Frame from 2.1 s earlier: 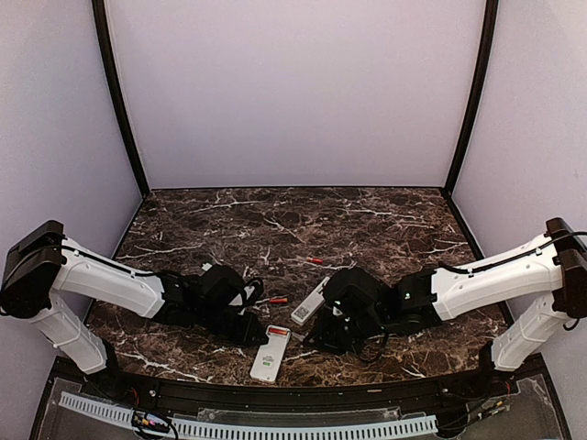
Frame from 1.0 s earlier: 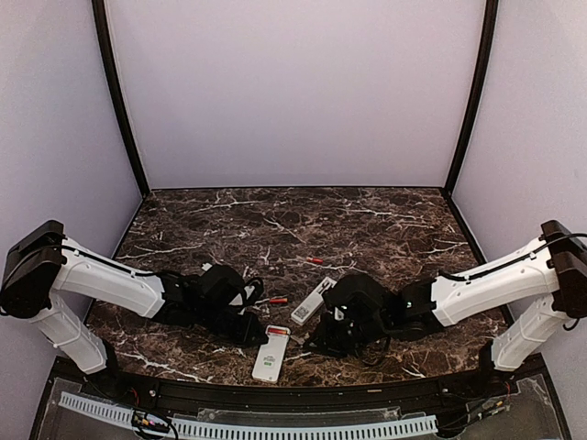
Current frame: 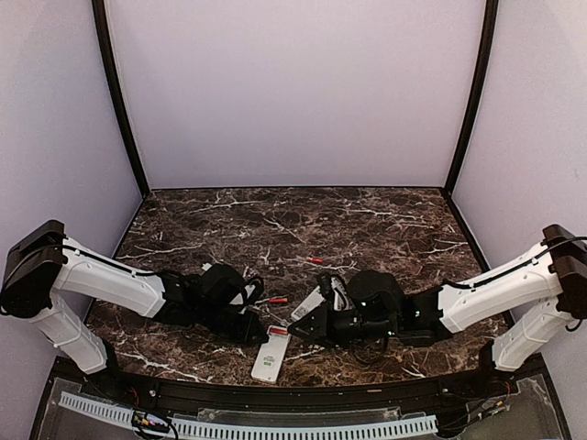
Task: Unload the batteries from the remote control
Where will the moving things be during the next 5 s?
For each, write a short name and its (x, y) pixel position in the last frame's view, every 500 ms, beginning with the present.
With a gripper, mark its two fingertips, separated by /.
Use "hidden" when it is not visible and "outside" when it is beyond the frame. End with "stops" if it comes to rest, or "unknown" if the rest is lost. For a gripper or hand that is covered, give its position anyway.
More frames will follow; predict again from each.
robot's right gripper: (290, 329)/(293, 331) (308, 336)/(312, 338) (307, 342)/(312, 344) (305, 343)/(309, 345) (306, 343)/(311, 345) (305, 344)/(309, 346) (305, 345)/(309, 346) (304, 344)/(308, 345) (303, 342)/(307, 343) (286, 321)/(290, 323) (296, 317)/(299, 319)

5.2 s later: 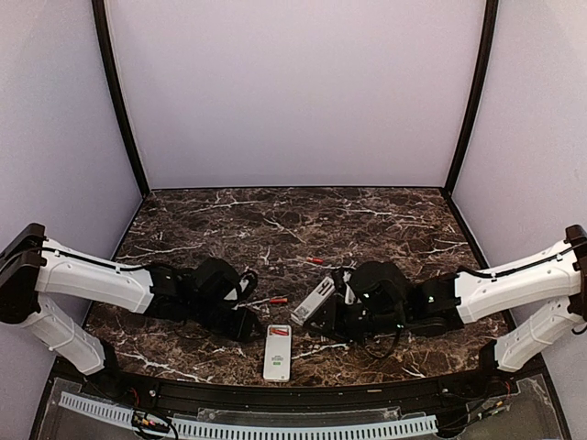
clear-handled screwdriver: (316, 325) (309, 340) (305, 343) (302, 343) (304, 343) (307, 344) (305, 343) (303, 342) (305, 341) (302, 324) (300, 324)
robot's left gripper: (250, 334)/(264, 335) (253, 337)/(267, 338) (256, 343)/(268, 343) (258, 343)/(268, 343) (258, 344)/(268, 344) (258, 344)/(267, 345) (259, 345)/(268, 345) (259, 345)/(268, 345) (265, 344)/(271, 344) stops
robot's right gripper: (305, 325)/(309, 327) (312, 347)/(317, 348) (308, 348)/(313, 349) (305, 348)/(310, 349) (308, 349)/(313, 349) (309, 346)/(314, 347) (307, 344)/(312, 345) (304, 345)/(309, 346) (307, 344)/(311, 345) (296, 322)/(299, 324) (301, 325)/(305, 327)

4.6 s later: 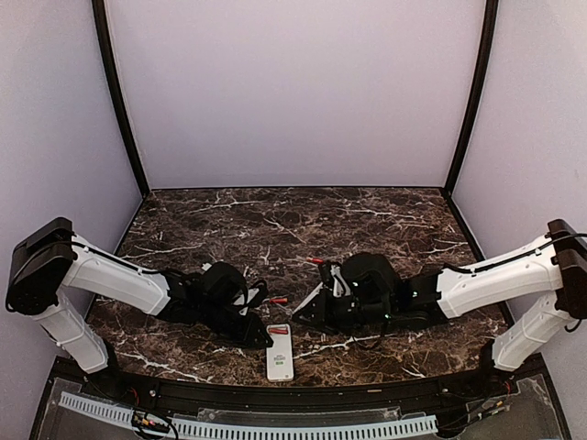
red battery: (278, 331) (278, 331) (278, 331) (278, 329) (278, 328) (273, 319) (265, 305) (261, 301) stops
clear-handled screwdriver: (301, 320) (299, 327) (295, 337) (291, 338) (293, 337) (293, 333) (295, 325) (330, 291) (377, 278) (371, 276) (361, 280)
robot's left gripper: (265, 344)/(271, 344) (265, 344)/(271, 344) (265, 344)/(271, 344) (265, 344)/(271, 344) (265, 344)/(271, 344) (265, 344)/(271, 344) (263, 341)/(271, 342) (236, 302)/(261, 303) (155, 227)/(181, 219) (131, 211)/(159, 206) (130, 209)/(159, 204)
robot's right gripper: (294, 318)/(298, 320) (302, 337)/(307, 338) (297, 344)/(302, 345) (292, 341)/(297, 342) (294, 338)/(300, 338) (289, 336)/(293, 336) (291, 327)/(295, 328) (315, 286)/(319, 287) (382, 277)/(386, 278) (368, 278)/(372, 279) (361, 281)/(365, 283)

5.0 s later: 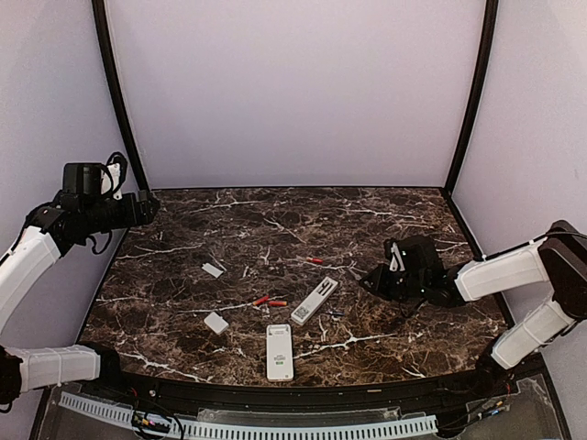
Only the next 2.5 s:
clear-handled screwdriver: (361, 280) (350, 289) stops
robot's left gripper: (130, 209)/(159, 204) (133, 208)/(161, 203) (139, 211)/(164, 201) (157, 224)/(180, 212) (116, 230)/(138, 217) (126, 227)/(154, 224)
robot's right gripper: (361, 281)/(365, 283) (359, 282)/(369, 286) (352, 260)/(380, 266) (399, 216)/(429, 222) (451, 212)/(479, 220) (453, 219)/(483, 224)

